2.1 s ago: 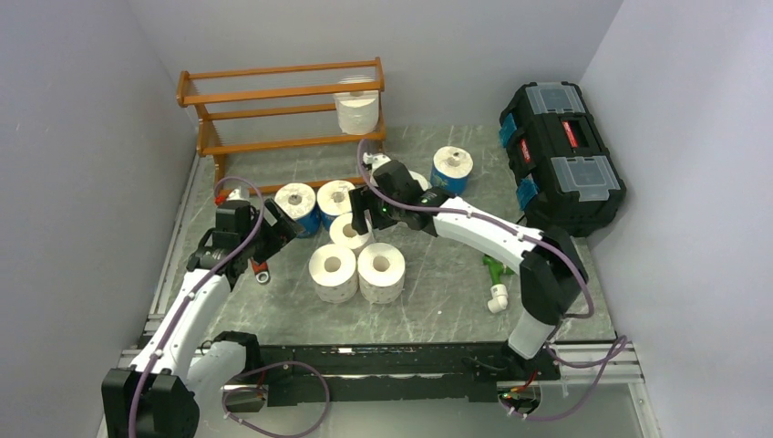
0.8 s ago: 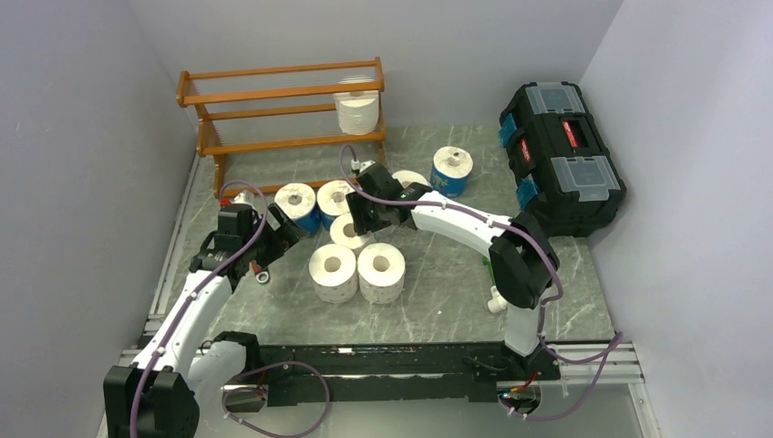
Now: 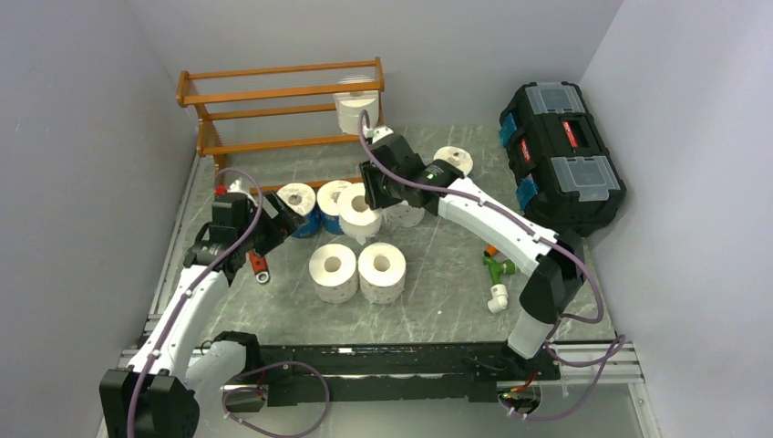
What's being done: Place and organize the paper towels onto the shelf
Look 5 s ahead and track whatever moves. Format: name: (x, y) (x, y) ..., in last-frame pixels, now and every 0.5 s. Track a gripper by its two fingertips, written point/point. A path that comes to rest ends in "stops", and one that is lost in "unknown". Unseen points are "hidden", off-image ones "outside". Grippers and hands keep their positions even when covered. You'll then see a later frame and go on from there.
plain white paper roll: (360, 212) (348, 175) (338, 148) (331, 146) (327, 144) (324, 140) (321, 135) stops
robot's left gripper: (282, 239)/(305, 220) (269, 198)/(292, 180) (263, 163)/(294, 161) (275, 153)/(308, 165) (290, 153)/(321, 171) (292, 155)/(323, 171) (294, 149)/(324, 162) (297, 141)/(328, 154) (301, 143)/(330, 154) (299, 140)/(329, 149) (300, 134)/(330, 141)
robot's right gripper: (369, 200)/(379, 196) (367, 144)/(378, 144) (351, 140)/(361, 141) (343, 137)/(353, 138) (340, 137)/(349, 138) (338, 132)/(347, 133) (335, 129)/(344, 131) (335, 128)/(344, 130) (333, 129)/(343, 131) (330, 123)/(340, 125) (322, 121)/(336, 124)

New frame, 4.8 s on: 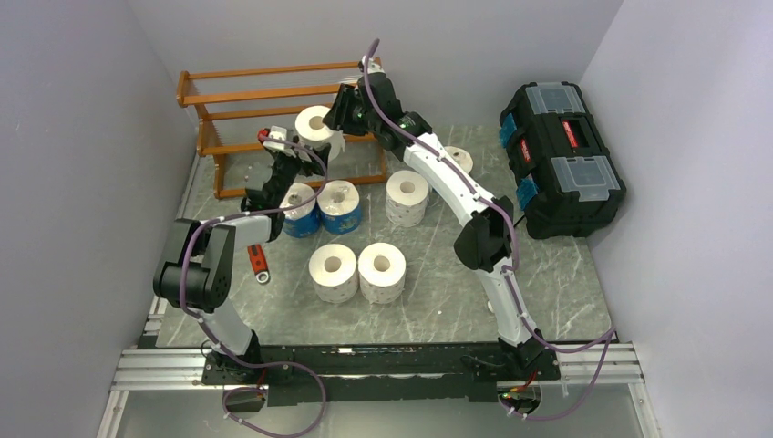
plain white paper roll: (320, 132) (320, 129) (320, 129) (320, 128) (317, 124) (315, 122) (316, 121) (317, 120) (317, 118) stops
robot's left gripper: (300, 136)/(330, 144) (300, 132)/(330, 138) (299, 131)/(329, 137) (298, 127)/(329, 133) (296, 125)/(327, 130) (295, 121)/(327, 126) (296, 128)/(327, 133) (306, 136)/(311, 136) (315, 132)/(315, 132) stops
robot's right gripper: (324, 122)/(336, 124) (321, 124)/(341, 128) (330, 113)/(352, 118) (371, 126)/(393, 132) (401, 190)/(423, 192) (411, 227)/(432, 226) (416, 232)/(436, 230) stops

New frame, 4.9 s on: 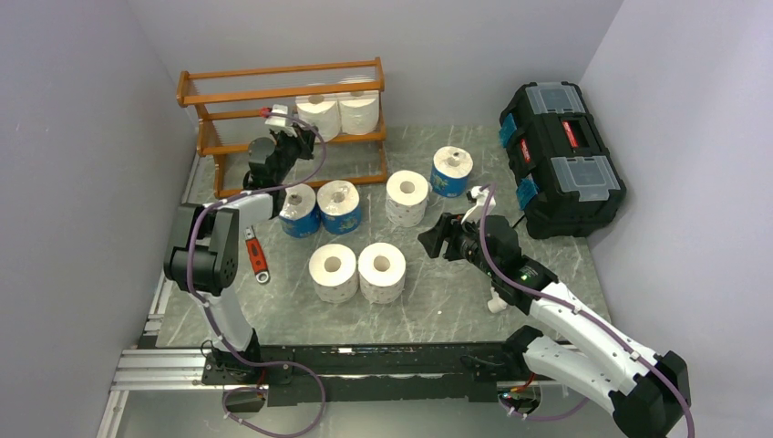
robot's left gripper: (316, 128)/(316, 128) (315, 125)/(315, 125) (315, 125)/(317, 125) (316, 123)/(318, 123) (313, 133)/(322, 134) (284, 124)/(298, 123) (260, 150)/(280, 140) (238, 201)/(269, 180) (251, 221)/(287, 209) (263, 233)/(295, 222) (266, 237)/(297, 224)
robot's right gripper: (420, 235)/(441, 233) (419, 237)/(440, 235) (419, 237)/(440, 235) (418, 238)/(440, 236) (418, 238)/(440, 236) (418, 237)/(440, 235) (422, 234)/(447, 233) (429, 231)/(462, 237) (436, 217)/(470, 225) (422, 222)/(455, 225) (406, 203)/(437, 207)

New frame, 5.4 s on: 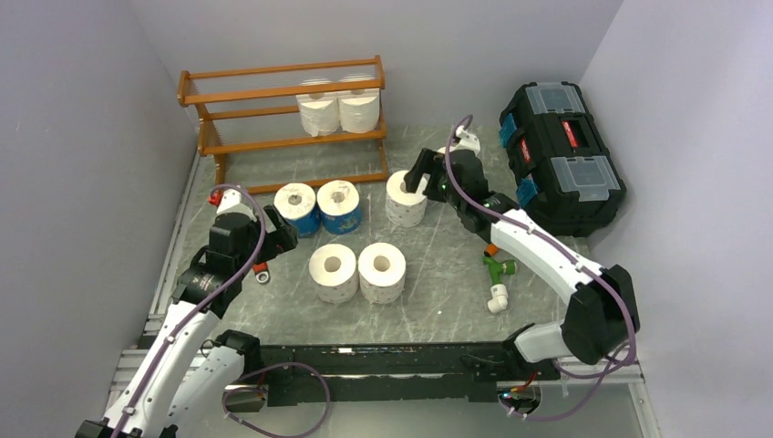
plain white paper roll: (319, 108) (319, 108) (319, 108) (319, 108) (321, 110) (323, 112) (325, 114) (333, 125) (344, 139) (359, 151) (371, 162)
wooden shelf: (287, 128) (287, 128) (287, 128) (287, 128) (289, 130) (291, 131) (293, 133) (304, 143) (317, 153) (332, 163) (345, 171)
plain white paper roll: (359, 104) (359, 104) (359, 104) (359, 104) (361, 106) (363, 109) (365, 111) (374, 125) (387, 141) (401, 157) (413, 171)
blue-wrapped paper roll: (297, 209) (297, 209) (297, 209) (297, 209) (297, 209) (297, 209) (297, 209) (297, 214) (297, 226) (297, 234) (296, 239)
blue-wrapped paper roll: (339, 207) (339, 207) (339, 207) (339, 207) (339, 207) (339, 207) (339, 207) (339, 213) (340, 228) (341, 240) (343, 249)
dotted white paper roll: (407, 198) (407, 198) (407, 198) (407, 198) (407, 198) (407, 198) (407, 198) (413, 205) (427, 216) (440, 223) (450, 229)
robot's right gripper: (407, 177)/(436, 183) (388, 150)/(408, 149) (378, 135)/(397, 134) (380, 133)/(394, 132) (380, 132)/(391, 131) (383, 131)/(384, 131) (389, 139)/(390, 139) (397, 156)/(398, 156) (408, 174)/(409, 174) (421, 192)/(423, 192) (431, 208)/(432, 208)

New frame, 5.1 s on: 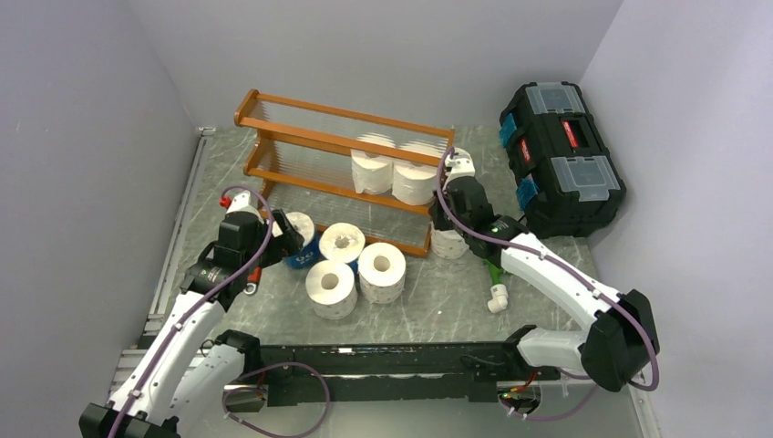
plain white paper roll: (373, 163) (376, 166) (376, 166) (376, 166) (376, 166) (376, 166) (376, 166) (376, 166) (376, 165) (370, 158) (361, 150)
wooden shelf: (347, 172) (349, 173) (349, 173) (349, 173) (349, 173) (349, 173) (349, 173) (349, 174) (346, 175) (340, 173) (330, 167)
plain white paper roll: (415, 173) (418, 175) (418, 175) (418, 175) (418, 175) (418, 175) (418, 175) (419, 175) (420, 171) (415, 160) (405, 146)
red-handled wrench: (256, 256) (255, 258) (255, 258) (255, 258) (255, 258) (255, 258) (255, 258) (255, 259) (259, 267) (264, 277) (267, 279)
robot's left gripper: (270, 250)/(301, 237) (252, 218)/(284, 202) (209, 177)/(238, 153) (210, 101)/(237, 86) (226, 103)/(252, 96) (233, 110)/(256, 107) (241, 109)/(248, 108) (240, 111)/(247, 110) (237, 118)/(243, 117) (225, 130)/(231, 128) (214, 135)/(220, 132)
robot's right gripper: (433, 211)/(434, 211) (427, 216)/(447, 213) (429, 213)/(458, 210) (436, 188)/(466, 192) (444, 172)/(475, 178) (452, 167)/(485, 173) (451, 152)/(484, 159) (436, 141)/(469, 147) (445, 143)/(454, 144) (438, 123)/(443, 123) (424, 110)/(430, 111)

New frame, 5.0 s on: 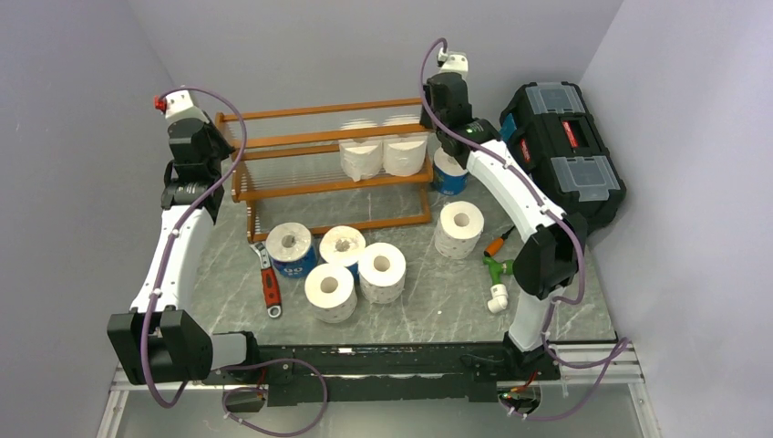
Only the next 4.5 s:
blue-wrapped paper roll: (451, 169) (451, 169) (451, 169) (451, 169) (451, 169) (451, 169) (451, 169) (451, 169) (451, 170) (469, 150)
robot's left gripper: (214, 135)/(220, 132) (211, 153)/(244, 133) (191, 155)/(227, 132) (237, 234)/(273, 226) (259, 245)/(293, 240) (270, 250)/(302, 246) stops
robot's right gripper: (424, 110)/(430, 111) (420, 116)/(451, 121) (494, 149)/(518, 170) (474, 164)/(498, 181) (462, 169)/(487, 182) (467, 167)/(491, 181) (458, 155)/(481, 169) (456, 162)/(474, 173) (459, 163)/(470, 170) (480, 145)/(492, 153)

